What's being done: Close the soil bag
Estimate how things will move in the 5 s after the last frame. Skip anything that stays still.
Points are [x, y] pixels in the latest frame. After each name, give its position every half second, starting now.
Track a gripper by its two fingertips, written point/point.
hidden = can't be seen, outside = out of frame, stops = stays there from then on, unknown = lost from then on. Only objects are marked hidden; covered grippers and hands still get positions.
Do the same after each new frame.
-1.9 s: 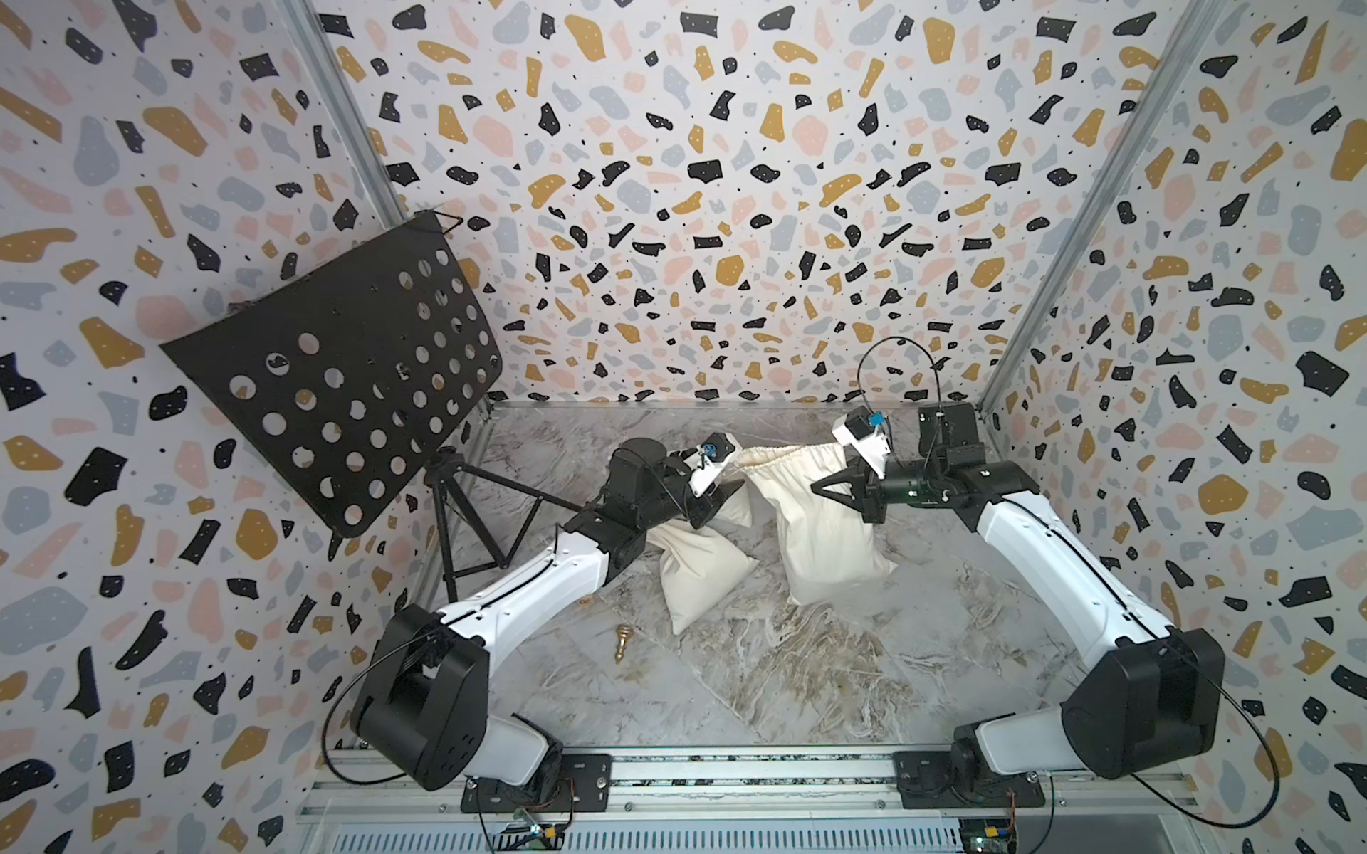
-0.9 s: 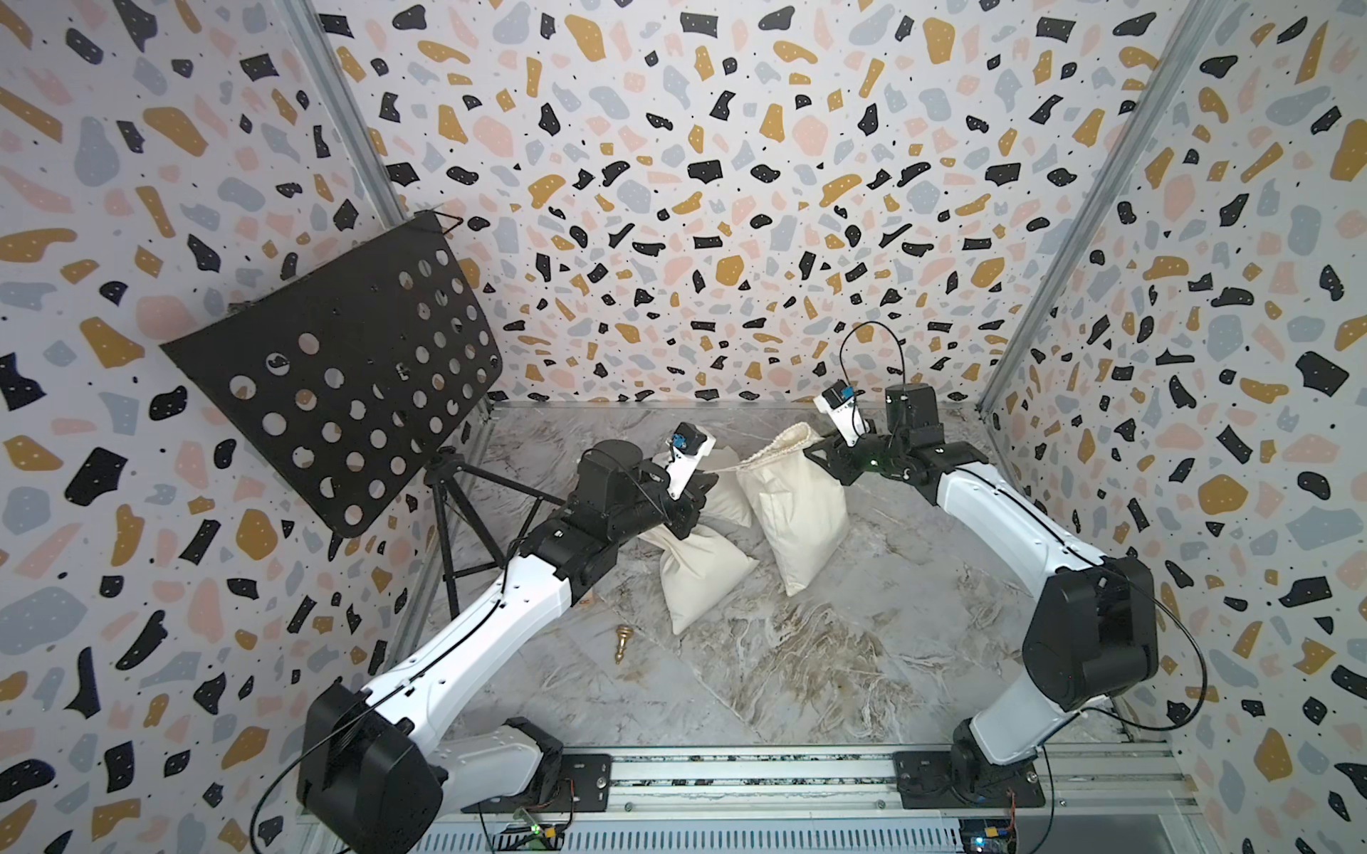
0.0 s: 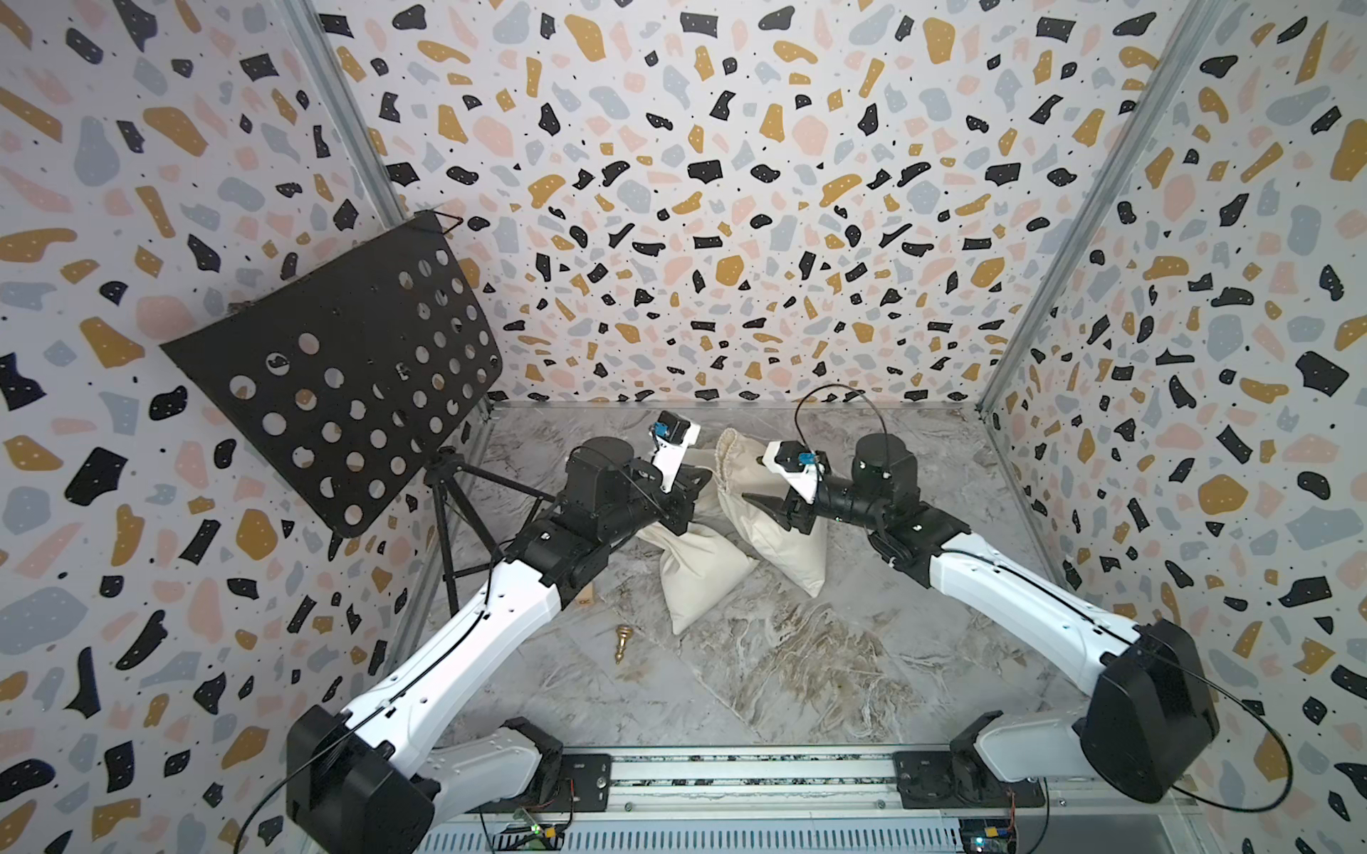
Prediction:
robot's left gripper: [710, 473]/[710, 473] [713, 476]/[713, 476] [682, 491]/[682, 491] [675, 494]/[675, 494] [667, 492]/[667, 492] [667, 483]/[667, 483] [660, 474]/[660, 474] [652, 469]/[652, 469] [658, 470]/[658, 470] [661, 469]/[661, 469] [649, 496]/[649, 496]
robot's right gripper: [744, 496]/[758, 461] [712, 489]/[717, 469] [711, 470]/[714, 462] [748, 453]/[753, 445] [779, 463]/[785, 454] [795, 479]/[805, 467] [735, 505]/[748, 467] [689, 500]/[698, 466] [708, 491]/[719, 460] [689, 465]/[690, 464] [722, 458]/[723, 455]

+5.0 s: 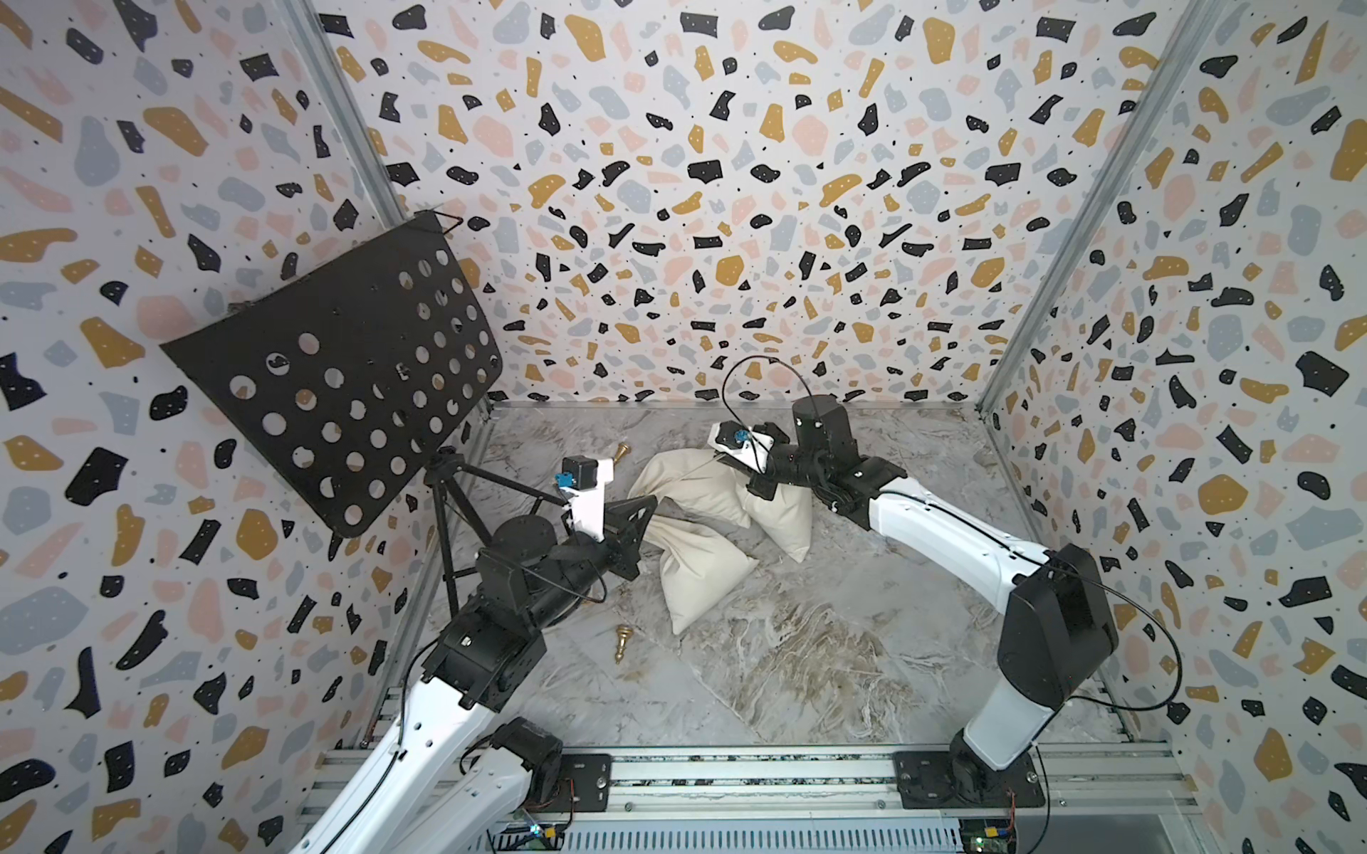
cream cloth drawstring soil bag: [777, 510] [781, 510] [807, 499] [827, 515] [823, 520] [819, 525] [815, 525] [814, 525] [812, 511] [806, 504] [792, 519]
robot's left gripper: [650, 496]/[650, 496] [646, 502]/[646, 502] [644, 503]/[644, 503] [651, 479]/[651, 479] [639, 466]/[639, 466] [638, 464]/[638, 464] [628, 486]/[628, 486] [628, 506]/[628, 506] [631, 494]/[631, 494] [624, 476]/[624, 476] [606, 466]/[606, 466]
robot's right gripper: [723, 457]/[725, 454] [732, 467]/[736, 457] [784, 466]/[786, 463] [815, 493]/[826, 479] [762, 500]/[779, 467] [708, 509]/[715, 480] [713, 496]/[713, 495] [731, 489]/[733, 482] [767, 474]/[772, 465] [801, 486]/[812, 470] [738, 517]/[752, 481]

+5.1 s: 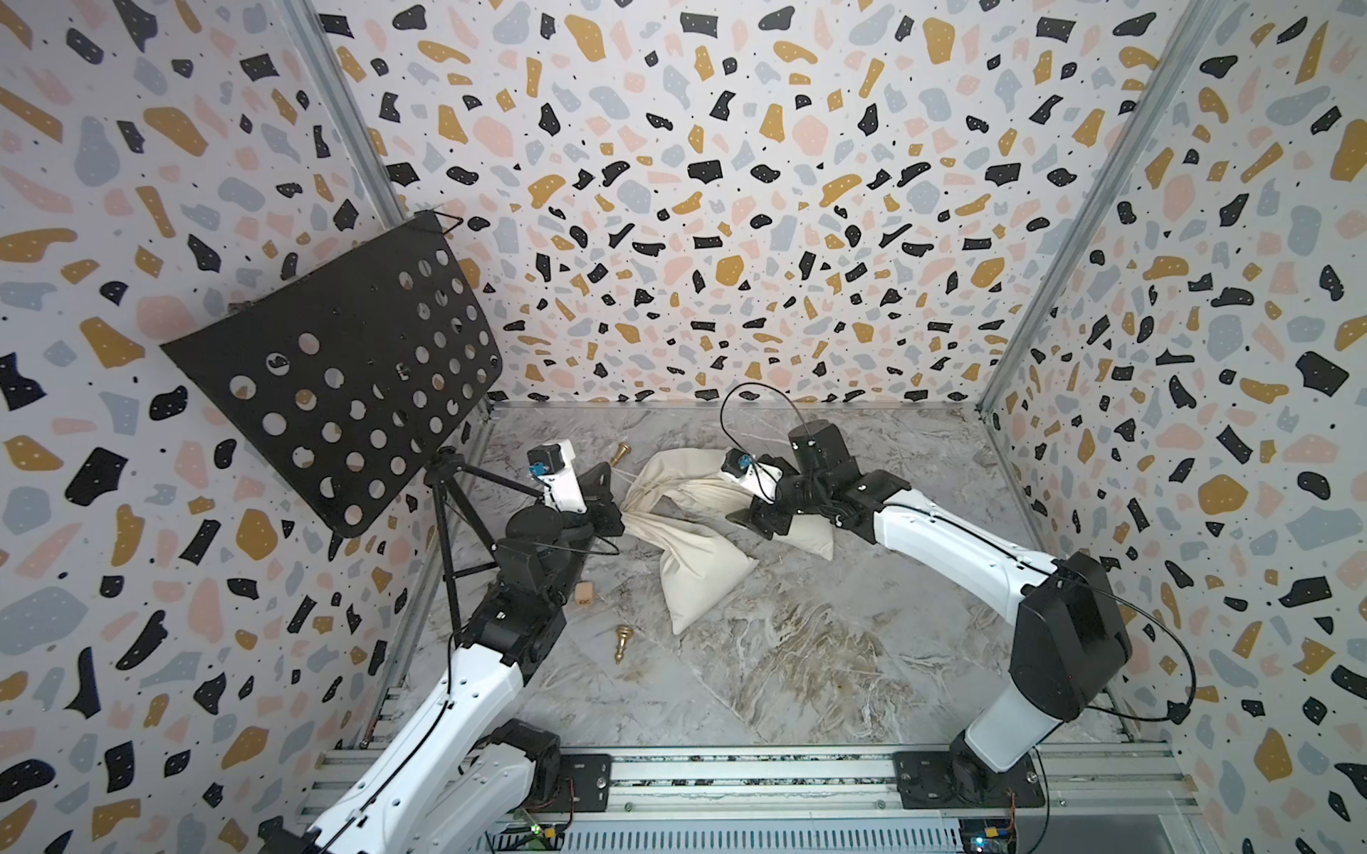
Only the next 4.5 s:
robot's left gripper: [605, 465]/[605, 465] [596, 465]/[596, 465] [595, 491]/[595, 491] [599, 503]/[599, 503] [612, 492]/[612, 492] [603, 507]/[603, 507] [563, 525]/[599, 514] [533, 523]/[591, 521] [543, 542]/[598, 542] [560, 535]/[612, 539]
robot's right gripper: [726, 519]/[739, 481] [671, 503]/[681, 470] [700, 495]/[701, 491] [782, 491]/[786, 483] [808, 484]/[815, 476] [786, 496]/[806, 473] [841, 476]/[892, 463] [918, 514]/[974, 521] [908, 550]/[963, 551] [900, 526]/[952, 526]

